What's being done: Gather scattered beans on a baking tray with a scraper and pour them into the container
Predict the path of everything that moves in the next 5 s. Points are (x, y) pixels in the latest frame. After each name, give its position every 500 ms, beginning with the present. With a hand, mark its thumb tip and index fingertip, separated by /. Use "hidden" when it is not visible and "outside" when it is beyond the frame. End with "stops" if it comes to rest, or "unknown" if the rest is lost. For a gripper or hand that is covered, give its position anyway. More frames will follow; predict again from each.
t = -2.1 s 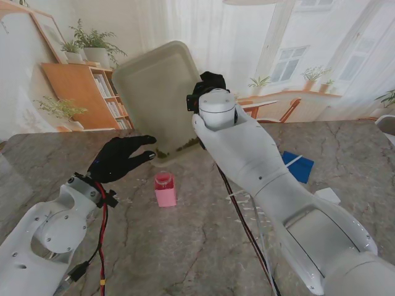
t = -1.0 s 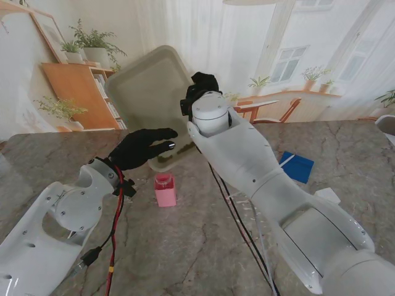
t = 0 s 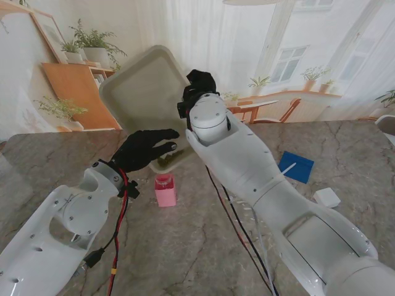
left hand: (176, 146)/(179, 134) (177, 146)/(180, 135) (178, 147)/(181, 136) (177, 146)/(180, 135) (178, 146)/(181, 135) (182, 147)/(186, 136) (184, 148)/(188, 139) (182, 151)/(186, 142) (179, 152)/(182, 142) stops
right hand: (185, 92)/(188, 76) (185, 95)/(187, 77) (183, 98)/(184, 78) (181, 98)/(183, 77) (181, 98)/(182, 77) (180, 98)/(181, 77) (180, 98)/(181, 77) (180, 99)/(181, 77) (179, 99)/(181, 76) (178, 98)/(179, 76) (177, 96)/(177, 75)

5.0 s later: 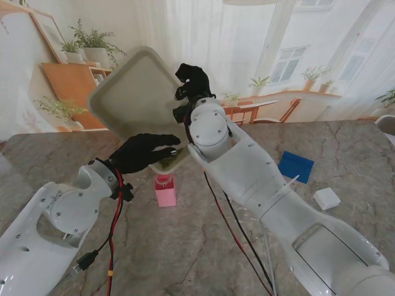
beige baking tray: (147, 108) (146, 109) (145, 109) (143, 109) (142, 109) (140, 110) (139, 110) (137, 110) (136, 111) stops
right hand: (177, 96)/(177, 75) (176, 96)/(175, 75) (174, 96)/(173, 74) (172, 96)/(171, 74) (171, 96)/(169, 74) (169, 96)/(168, 74) (168, 96)/(166, 74) (166, 96)/(164, 75) (165, 96)/(163, 75) stops

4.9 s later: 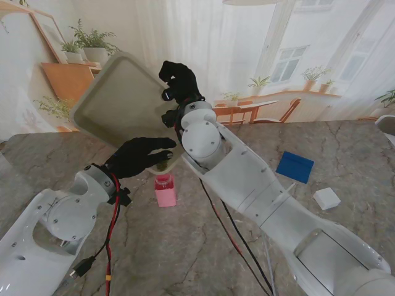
beige baking tray: (134, 112) (132, 113) (131, 113) (131, 113) (131, 113) (131, 114) (129, 115) (129, 116) (128, 118) stops
right hand: (164, 97)/(160, 75) (162, 97)/(159, 76) (161, 97)/(157, 76) (160, 97)/(157, 76) (160, 97)/(157, 76) (160, 98)/(156, 77) (160, 98)/(155, 78) (159, 99)/(154, 79) (158, 100)/(153, 81) (158, 101)/(152, 82) (157, 102)/(151, 84)

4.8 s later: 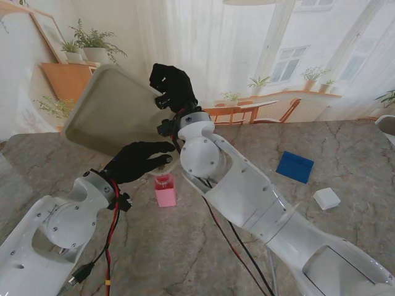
beige baking tray: (127, 119) (126, 120) (125, 122) (125, 124) (129, 122) (135, 116) (153, 107) (183, 102) (210, 121) (228, 160) (233, 182)
left hand: (172, 159)/(175, 148) (171, 160)/(174, 149) (171, 161)/(174, 149) (171, 161)/(174, 149) (170, 161)/(173, 149) (169, 160)/(171, 148) (167, 159)/(169, 147) (165, 158)/(167, 147) (161, 162)/(162, 151) (157, 164)/(159, 153) (156, 165)/(158, 154)
right hand: (157, 102)/(151, 83) (156, 103)/(151, 85) (156, 105)/(150, 88) (156, 107)/(150, 90) (159, 105)/(154, 87) (164, 99)/(161, 81) (180, 89)/(180, 72) (214, 85)/(215, 68) (243, 104)/(246, 89) (259, 140)/(263, 128) (262, 163)/(267, 152)

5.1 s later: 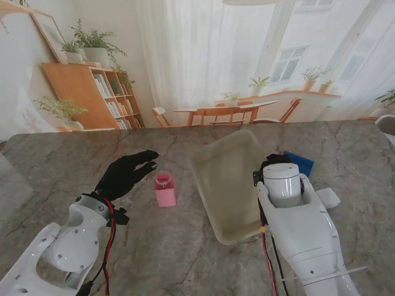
left hand: (156, 165)/(158, 155) (157, 168)/(159, 158) (158, 170)/(160, 160) (150, 175)/(147, 158) (143, 179)/(135, 157) (140, 189)/(129, 162) (152, 195)/(144, 170) (158, 206)/(152, 176) (162, 203)/(155, 175) (165, 200)/(158, 174) (168, 198)/(160, 174)
right hand: (262, 168)/(268, 157) (258, 175)/(264, 166) (253, 178)/(259, 168) (247, 168)/(253, 155) (241, 158)/(247, 143) (236, 153)/(241, 137) (234, 160)/(237, 148) (233, 162)/(237, 151) stops

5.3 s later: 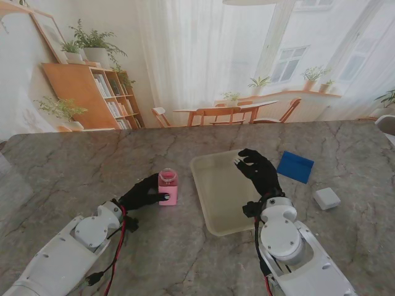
pink bottle: (168, 187) (168, 185) (177, 175) (183, 171) (186, 171) (187, 172) (188, 173) (188, 173) (188, 174) (189, 178) (190, 180)
white square cap: (327, 199) (327, 199) (327, 199) (327, 199) (327, 199) (327, 199) (326, 199) (326, 199) (316, 185) (267, 156) (234, 147)
left hand: (169, 197)/(160, 174) (170, 195)/(159, 171) (179, 186)/(169, 159) (185, 183)/(176, 154) (188, 183)/(179, 154) (188, 185)/(180, 155) (189, 185)/(182, 156) (189, 185)/(182, 157) (188, 186)/(181, 157) (188, 189)/(183, 160) (189, 192)/(185, 162)
right hand: (235, 162)/(239, 154) (236, 161)/(240, 154) (246, 162)/(250, 152) (273, 174)/(275, 156) (296, 189)/(302, 167) (308, 203)/(320, 178) (311, 206)/(319, 184) (315, 202)/(320, 183) (304, 191)/(313, 171) (256, 163)/(264, 143) (222, 154)/(230, 133)

